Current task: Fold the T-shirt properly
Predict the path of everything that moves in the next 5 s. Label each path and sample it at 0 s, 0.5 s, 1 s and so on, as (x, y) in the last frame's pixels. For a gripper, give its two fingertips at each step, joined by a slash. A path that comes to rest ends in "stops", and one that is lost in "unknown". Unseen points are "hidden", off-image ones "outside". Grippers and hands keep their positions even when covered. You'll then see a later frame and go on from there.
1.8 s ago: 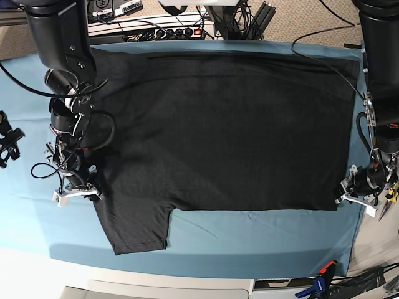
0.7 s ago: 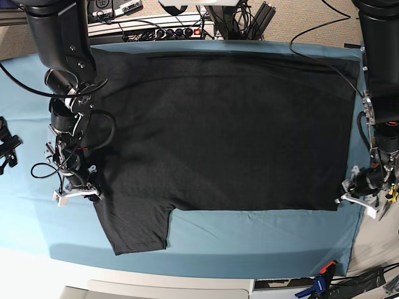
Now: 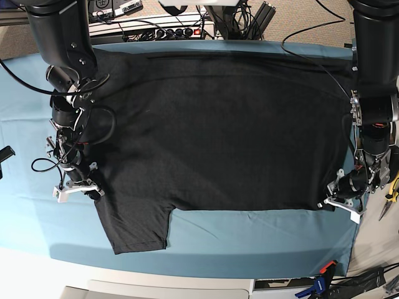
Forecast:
black T-shirt: (213, 137) (212, 137) (211, 138) (210, 136) (207, 128) (204, 120) (201, 112) (198, 106) stops
robot's left gripper: (327, 200)/(326, 200) (327, 211)/(327, 211) (338, 219)/(338, 220) (352, 218)/(351, 218) (356, 185)/(356, 185) (364, 174)/(363, 174) (363, 167)/(362, 167) (361, 157)/(360, 157) (359, 147)/(359, 148) (359, 142)/(358, 142) (364, 144)/(359, 147)
robot's right gripper: (104, 190)/(103, 190) (100, 190)/(100, 189) (91, 188)/(91, 188) (96, 191)/(95, 190) (101, 158)/(100, 158) (89, 151)/(89, 151) (78, 138)/(77, 138) (78, 123)/(77, 123) (75, 120)/(75, 120) (75, 120)/(75, 120) (64, 137)/(52, 136)

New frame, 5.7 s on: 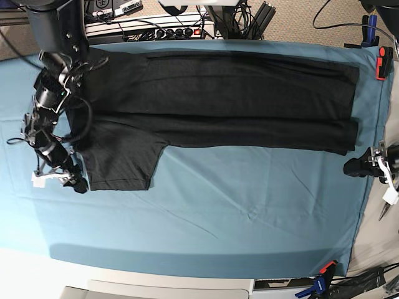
black T-shirt: (197, 104) (197, 104) (197, 104) (198, 105) (200, 103) (204, 101) stops
robot's left gripper: (355, 175)/(348, 174) (354, 175)/(348, 174) (354, 175)/(348, 174) (353, 175)/(347, 175) (343, 175)/(337, 174) (344, 176)/(337, 175) (344, 176)/(337, 175) (344, 176)/(337, 175) (344, 177)/(338, 177) (350, 173)/(342, 172) (383, 148)/(375, 151)
robot's right gripper: (89, 189)/(83, 180) (96, 183)/(89, 175) (106, 179)/(102, 176) (117, 180)/(116, 179) (113, 170)/(112, 170) (142, 113)/(142, 113) (150, 79)/(150, 80) (149, 64)/(148, 65) (152, 58)/(141, 67) (143, 97)/(126, 109) (136, 101)/(118, 110)

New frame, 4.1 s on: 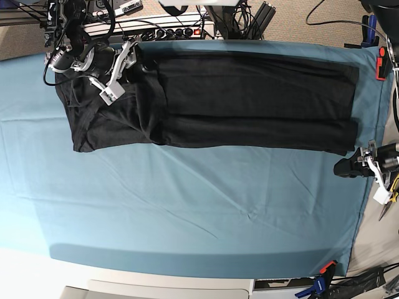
black T-shirt: (206, 100) (206, 100) (206, 100) (206, 100) (206, 100) (206, 100) (206, 100) (206, 100) (195, 99) (177, 99) (168, 99)
robot's left gripper: (345, 176)/(338, 175) (355, 173)/(346, 173) (384, 139)/(376, 142) (360, 115)/(353, 119) (347, 118)/(341, 122) (345, 117)/(339, 121) (338, 117)/(337, 117) (334, 115)/(334, 115) (308, 117)/(307, 116) (272, 122)/(271, 121) (214, 109)/(213, 108)
robot's right gripper: (154, 60)/(141, 72) (136, 102)/(118, 113) (146, 99)/(127, 109) (164, 94)/(146, 106) (164, 94)/(146, 106) (164, 94)/(146, 106) (164, 94)/(146, 107) (120, 110)/(99, 117) (46, 108)/(27, 105) (62, 95)/(46, 90) (71, 103)/(55, 99)

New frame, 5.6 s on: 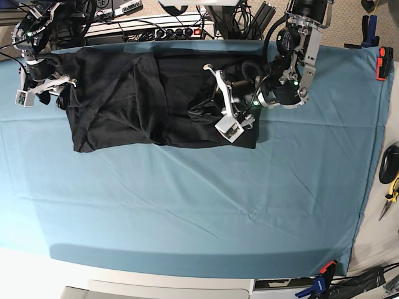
robot's left gripper: (194, 112)/(193, 111) (197, 117)/(187, 106) (240, 133)/(240, 133) (233, 111)/(233, 111) (200, 105)/(200, 104) (187, 133)/(187, 133) (205, 143)/(205, 142) (211, 124)/(210, 124) (175, 123)/(175, 123) (215, 147)/(215, 147) (252, 137)/(252, 137)

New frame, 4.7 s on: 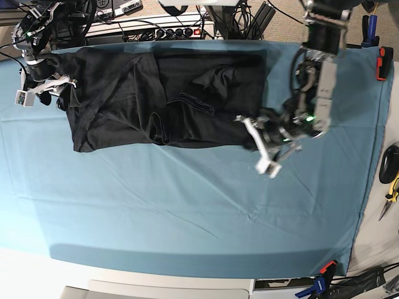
robot's left gripper: (246, 149)/(246, 148) (255, 142)/(255, 142) (251, 136)/(251, 136) (244, 126)/(244, 126) (235, 112)/(234, 112) (220, 107)/(220, 107) (229, 112)/(229, 112) (219, 105)/(218, 105) (180, 80)/(180, 80) (175, 74)/(175, 74) (182, 73)/(176, 63)
robot's right gripper: (71, 104)/(56, 100) (71, 104)/(56, 100) (71, 104)/(56, 100) (71, 104)/(56, 100) (71, 104)/(56, 100) (71, 104)/(56, 100) (71, 104)/(56, 100) (71, 104)/(56, 100) (71, 104)/(56, 100) (53, 114)/(37, 111) (33, 117)/(19, 108)

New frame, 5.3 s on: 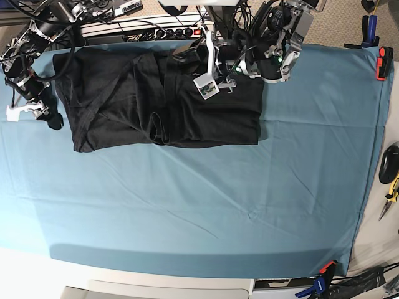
black T-shirt: (162, 98) (162, 98) (162, 98) (163, 98) (168, 98) (183, 98) (198, 99) (206, 99) (211, 99) (213, 100) (214, 100)
robot's left gripper: (184, 69)/(178, 57) (184, 70)/(177, 57) (185, 70)/(178, 58) (184, 71)/(177, 58) (199, 93)/(190, 81) (262, 120)/(251, 110) (277, 124)/(266, 115) stops
robot's right gripper: (65, 124)/(59, 114) (88, 114)/(80, 109) (94, 109)/(86, 105) (92, 97)/(91, 97) (98, 100)/(98, 100) (130, 101)/(129, 101) (179, 96)/(178, 97) (212, 106)/(211, 107) (228, 109)/(226, 110) (245, 103)/(232, 113) (272, 83)/(262, 96)

